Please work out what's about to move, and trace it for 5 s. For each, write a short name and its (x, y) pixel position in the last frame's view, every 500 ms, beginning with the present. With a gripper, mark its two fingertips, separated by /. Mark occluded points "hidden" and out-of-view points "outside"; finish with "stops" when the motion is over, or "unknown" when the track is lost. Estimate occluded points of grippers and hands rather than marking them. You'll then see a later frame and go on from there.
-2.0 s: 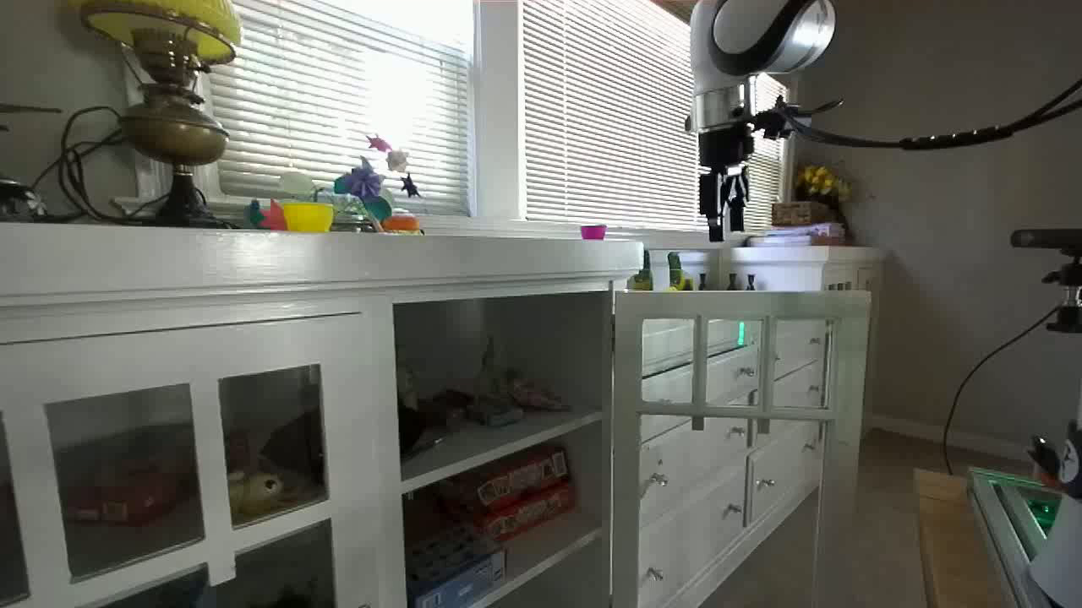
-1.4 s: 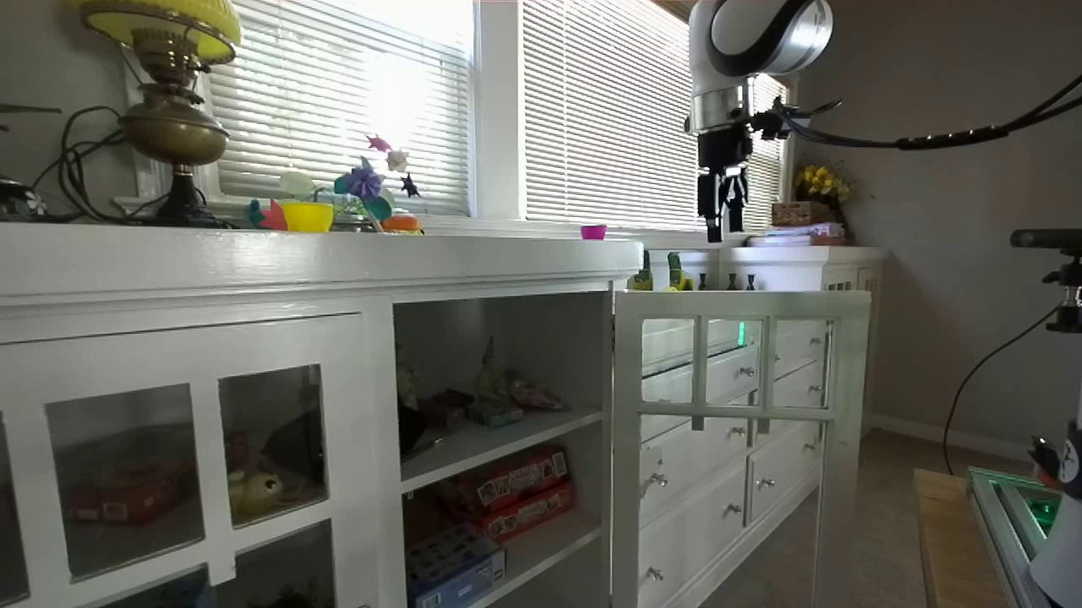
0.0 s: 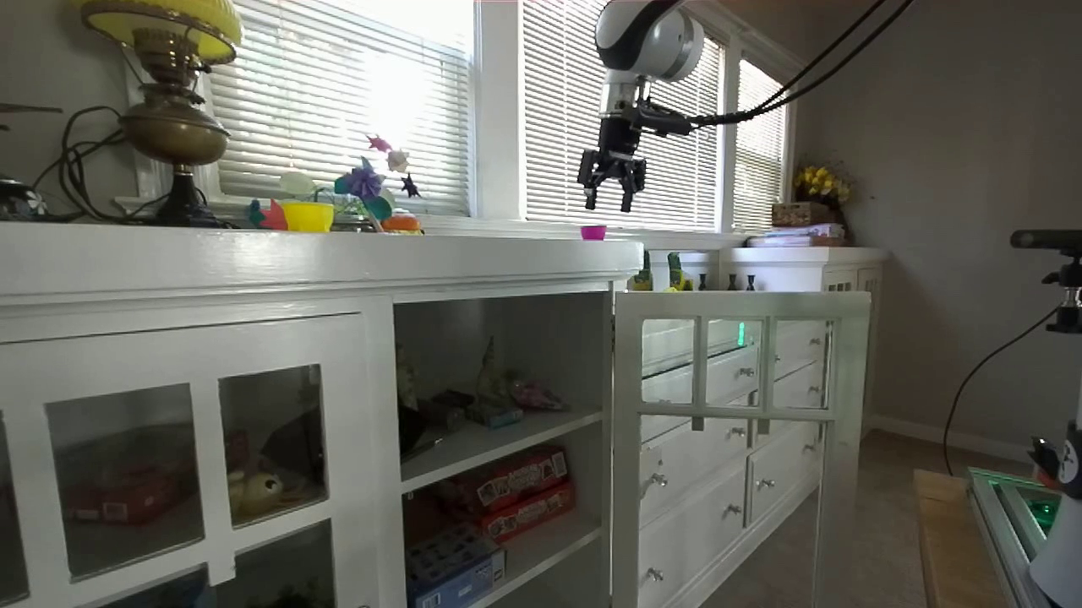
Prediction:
gripper: (626, 212)/(593, 210) (620, 214)/(587, 213) (603, 220)/(570, 217) (591, 225)/(561, 223) (576, 226)/(547, 224) (567, 234)/(539, 231) (556, 237)/(533, 235) (551, 240)/(538, 238) (548, 239)/(542, 238) (550, 234)/(544, 233) (568, 208)/(562, 207)

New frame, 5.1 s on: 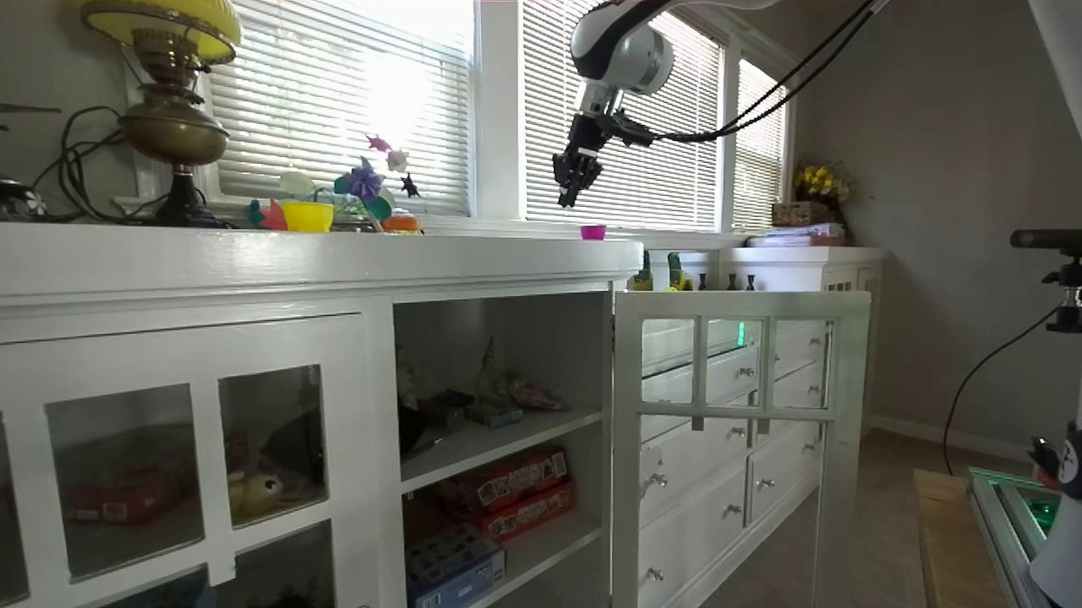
gripper: (571, 206)/(565, 205) (595, 205)/(588, 205) (608, 214)/(601, 214) (610, 217)/(604, 218) (603, 216)/(597, 216) (600, 221)/(585, 222) (607, 210)/(577, 211) (603, 212)/(572, 210) (601, 219)/(572, 218) (593, 227)/(577, 227) (586, 228)/(584, 228)

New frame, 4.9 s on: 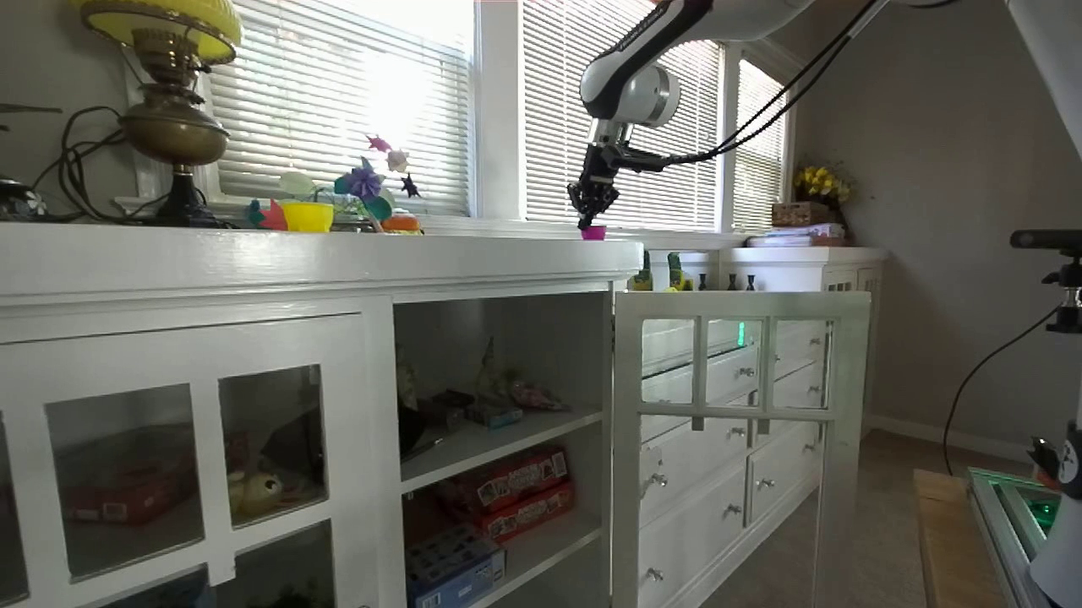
small pink cup: (593, 233) (593, 223) (593, 197) (578, 203) (571, 240) (564, 277) (557, 305) (544, 318) (538, 333) (541, 347) (538, 353)
gripper: (587, 229)/(583, 229) (587, 216)/(585, 216) (588, 189)/(585, 189) (571, 196)/(569, 196) (559, 230)/(558, 230) (552, 273)/(550, 273) (549, 298)/(548, 298) (534, 315)/(532, 316) (524, 330)/(522, 331) (532, 344)/(530, 345) (529, 349)/(527, 349)

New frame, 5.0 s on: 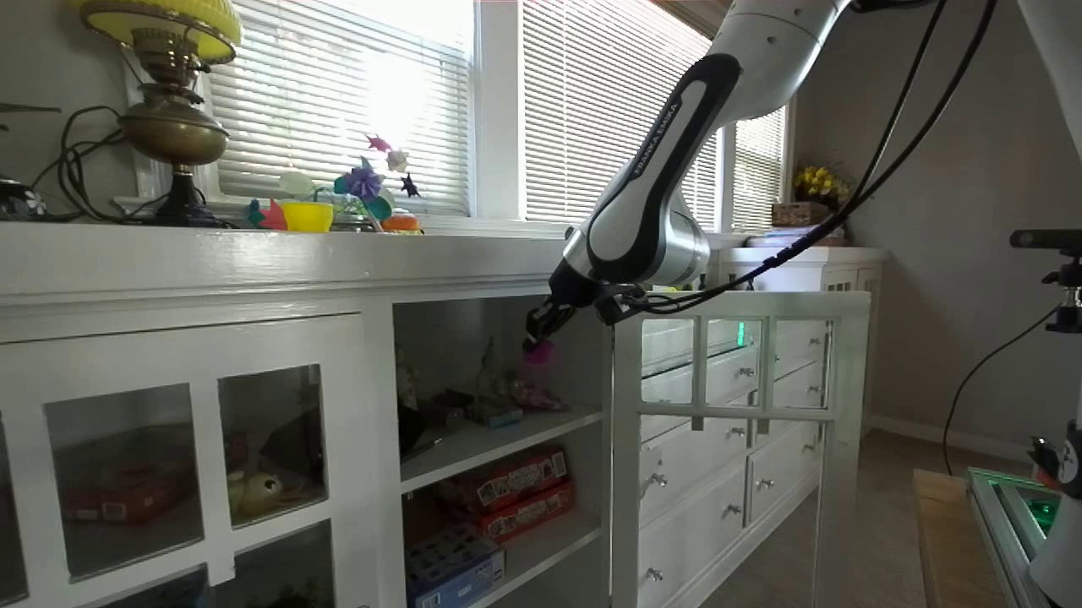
small pink cup: (538, 353) (536, 372) (535, 399) (531, 405) (521, 410) (516, 414) (510, 418) (502, 427) stops
gripper: (529, 349)/(527, 349) (527, 368)/(525, 369) (528, 397)/(526, 398) (524, 401)/(522, 401) (513, 408)/(512, 409) (509, 413)/(508, 413) (504, 414)/(503, 415) (507, 410)/(501, 415) (513, 403)/(497, 414) (520, 394)/(501, 407) (538, 403)/(519, 417)

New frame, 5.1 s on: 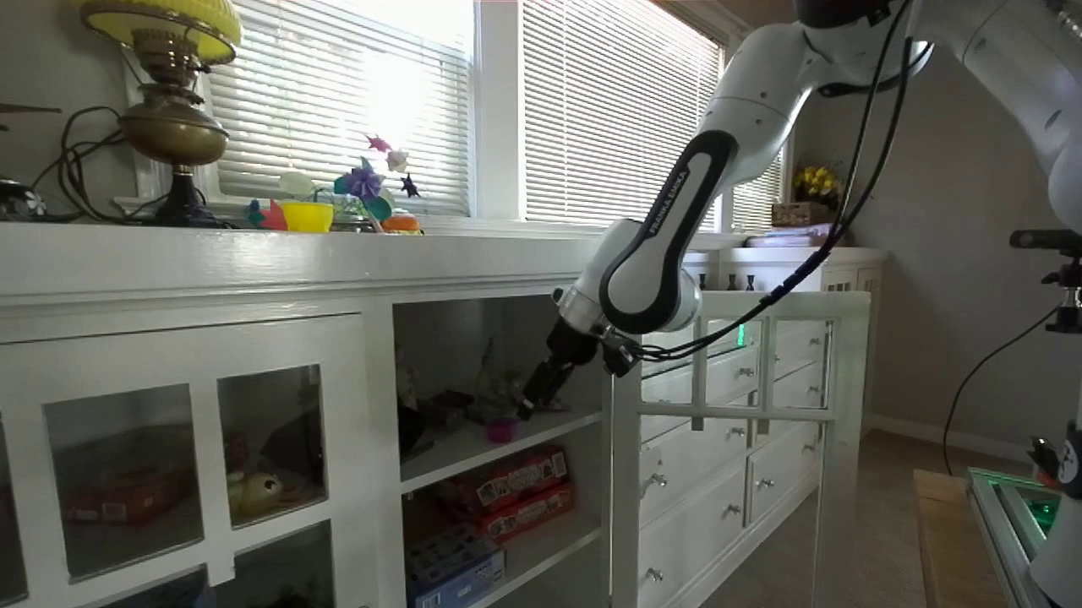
gripper: (542, 403)/(523, 417) (591, 359)/(566, 374) (631, 341)/(608, 357) (664, 312)/(648, 324) (663, 312)/(648, 324) (707, 315)/(686, 326) (755, 302)/(729, 313) (780, 289)/(761, 304) (779, 285)/(763, 300) (787, 285)/(775, 299) (782, 280)/(773, 293)

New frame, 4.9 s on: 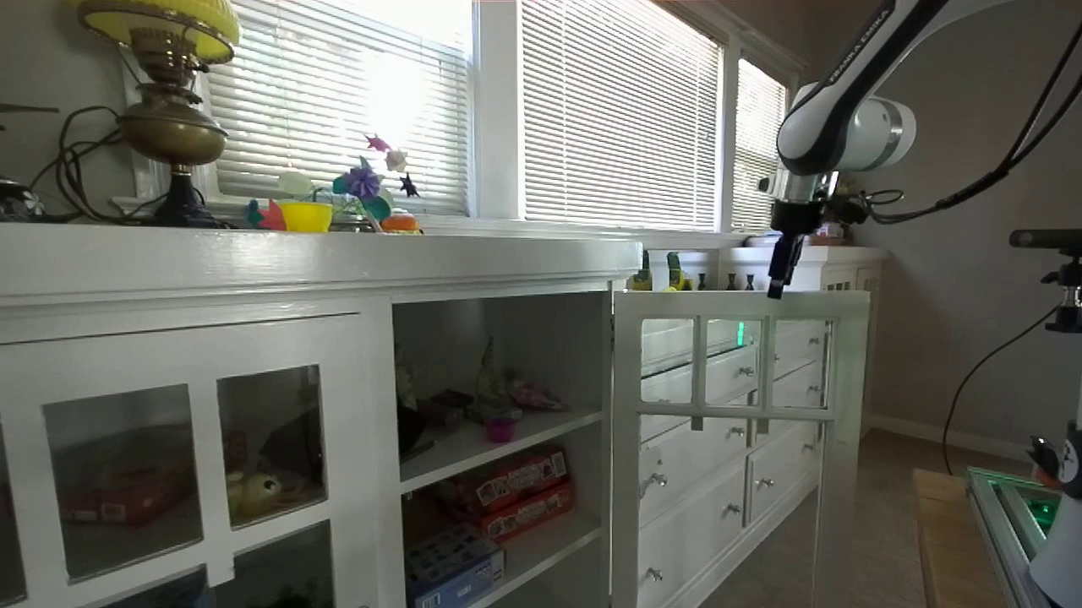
white glass-paned cabinet door: (737, 468) (737, 468) (737, 468) (737, 468) (737, 468) (739, 470) (742, 474) (746, 478) (749, 485) (744, 494) (732, 503)
gripper: (784, 284)/(775, 297) (776, 274)/(767, 290) (781, 290)/(772, 305) (780, 288)/(773, 302) (781, 296)/(773, 310) (778, 304)/(767, 313) (760, 303)/(747, 307) (748, 303)/(735, 304) (730, 301)/(718, 301) (710, 305)/(699, 304) (690, 308)/(681, 307)

